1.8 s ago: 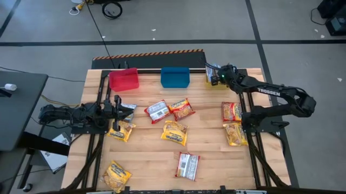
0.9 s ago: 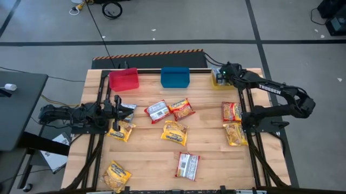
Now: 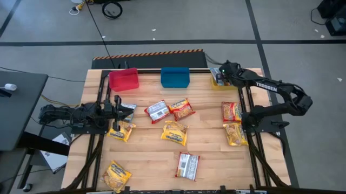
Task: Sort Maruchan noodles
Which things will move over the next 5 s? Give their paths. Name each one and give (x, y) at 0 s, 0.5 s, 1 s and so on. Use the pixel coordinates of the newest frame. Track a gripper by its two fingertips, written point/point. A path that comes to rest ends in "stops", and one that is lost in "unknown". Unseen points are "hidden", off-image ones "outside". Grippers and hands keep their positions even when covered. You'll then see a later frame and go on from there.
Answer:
blue noodle packet: (125, 113) (125, 113) (125, 113) (125, 113) (125, 113) (125, 113) (125, 113) (125, 113) (132, 114) (139, 114) (146, 116)
robot's left gripper: (134, 110)/(134, 112) (134, 110)/(134, 112) (134, 110)/(134, 112) (134, 110)/(134, 112) (134, 110)/(134, 112) (133, 108)/(133, 110) (136, 114)/(136, 115) (132, 114)/(132, 115) (119, 113)/(122, 117) (131, 115)/(133, 119) (148, 124)/(148, 125)
robot's right gripper: (230, 76)/(230, 76) (238, 81)/(238, 80) (232, 79)/(237, 77) (220, 78)/(225, 77) (189, 92)/(192, 88) (184, 124)/(185, 119) (190, 141)/(191, 136) (192, 141)/(192, 136) (194, 141)/(195, 136) (195, 145)/(196, 140) (195, 145)/(196, 140)

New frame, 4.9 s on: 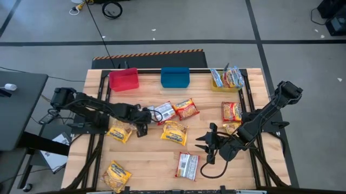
blue noodle packet: (145, 115) (148, 120) (150, 125) (148, 123) (145, 123) (162, 138) (177, 154) (181, 153) (184, 137) (215, 89) (227, 81)
robot's left gripper: (147, 123)/(147, 123) (152, 126)/(152, 129) (155, 131)/(157, 137) (152, 128)/(155, 132) (151, 123)/(151, 123) (169, 141)/(169, 141) (173, 153)/(173, 153) (176, 151)/(176, 151) (158, 130)/(158, 137) (149, 125)/(150, 131) (154, 133)/(154, 139)
robot's right gripper: (195, 145)/(196, 140) (195, 145)/(196, 140) (196, 145)/(196, 139) (196, 144)/(196, 139) (198, 146)/(198, 140) (183, 156)/(183, 148) (177, 166)/(173, 147) (181, 166)/(177, 152) (173, 144)/(174, 137) (207, 90)/(212, 86) (226, 77)/(231, 74)

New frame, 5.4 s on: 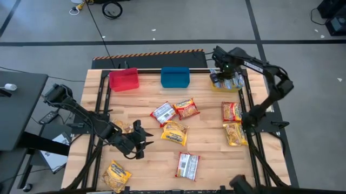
robot's left gripper: (154, 136)/(154, 142) (154, 136)/(154, 142) (156, 134)/(157, 140) (155, 133)/(156, 139) (155, 131)/(156, 138) (157, 130)/(157, 136) (157, 130)/(158, 136) (157, 130)/(158, 136) (158, 131)/(158, 138) (159, 131)/(159, 138) (161, 129)/(161, 135)
robot's right gripper: (221, 83)/(225, 81) (223, 79)/(227, 78) (222, 80)/(226, 79) (217, 81)/(222, 80) (219, 81)/(224, 80) (217, 73)/(224, 71) (221, 80)/(228, 78) (220, 79)/(223, 78) (219, 81)/(223, 81) (223, 81)/(226, 81) (220, 74)/(228, 71)

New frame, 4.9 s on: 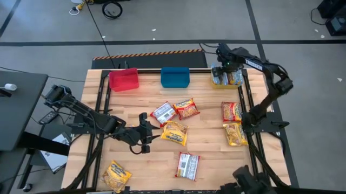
red and orange noodle packet: (186, 109) (186, 109) (185, 112) (186, 124) (188, 130) (189, 135) (188, 130) (189, 118) (190, 124) stops
yellow noodle packet: (175, 133) (175, 133) (174, 134) (172, 140) (171, 142) stops
robot's left gripper: (160, 129)/(161, 135) (164, 126)/(165, 132) (166, 125)/(167, 131) (161, 131)/(162, 137) (162, 129)/(163, 134) stops
robot's right gripper: (220, 75)/(228, 73) (199, 98)/(203, 90) (188, 107)/(192, 100) (186, 127)/(187, 120) (185, 124)/(185, 117) (186, 132)/(185, 125) (185, 122)/(185, 122) (188, 114)/(188, 114) (194, 130)/(193, 123) (189, 120)/(189, 112) (188, 125)/(188, 121)

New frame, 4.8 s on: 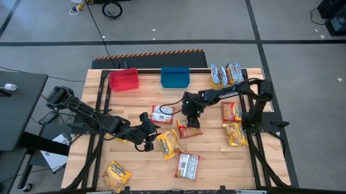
red and orange noodle packet: (189, 128) (189, 120) (177, 84) (169, 79) (177, 77) (185, 77) stops
robot's left gripper: (161, 128)/(162, 133) (156, 124)/(158, 130) (146, 99)/(149, 104) (133, 87)/(137, 92) (134, 91)/(138, 96) (126, 99)/(129, 104) (126, 103)/(129, 108) (125, 104)/(129, 109) (126, 107)/(129, 112) stops
robot's right gripper: (189, 127)/(189, 121) (188, 116)/(188, 115) (183, 83)/(183, 83) (173, 80)/(173, 80) (185, 71)/(185, 71) (190, 74)/(190, 74) (192, 70)/(194, 70) (200, 61)/(205, 60) (192, 73)/(200, 73) (190, 76)/(198, 78) (184, 74)/(190, 77)

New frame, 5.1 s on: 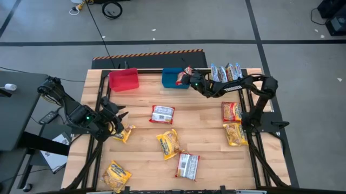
red and orange noodle packet: (184, 75) (184, 68) (185, 70) (186, 72) (187, 73) (186, 74) stops
red and white noodle packet: (162, 114) (162, 114) (162, 114) (162, 114) (162, 114) (162, 114) (162, 114) (165, 113) (168, 113) (169, 113) (171, 114)
robot's left gripper: (126, 107)/(129, 112) (126, 104)/(129, 109) (128, 103)/(132, 108) (138, 108)/(142, 113) (152, 116)/(154, 121) (154, 116)/(157, 121) (156, 116)/(157, 122) (158, 118)/(158, 126) (160, 114)/(161, 120) (162, 116)/(162, 116) (161, 113)/(161, 113)
robot's right gripper: (185, 75)/(190, 76) (186, 71)/(187, 71) (184, 74)/(186, 74) (188, 77)/(189, 77) (187, 78)/(190, 78) (186, 79)/(193, 76) (183, 108)/(188, 102) (183, 104)/(189, 98) (183, 104)/(188, 98) (179, 114)/(183, 106) (175, 123)/(177, 112)

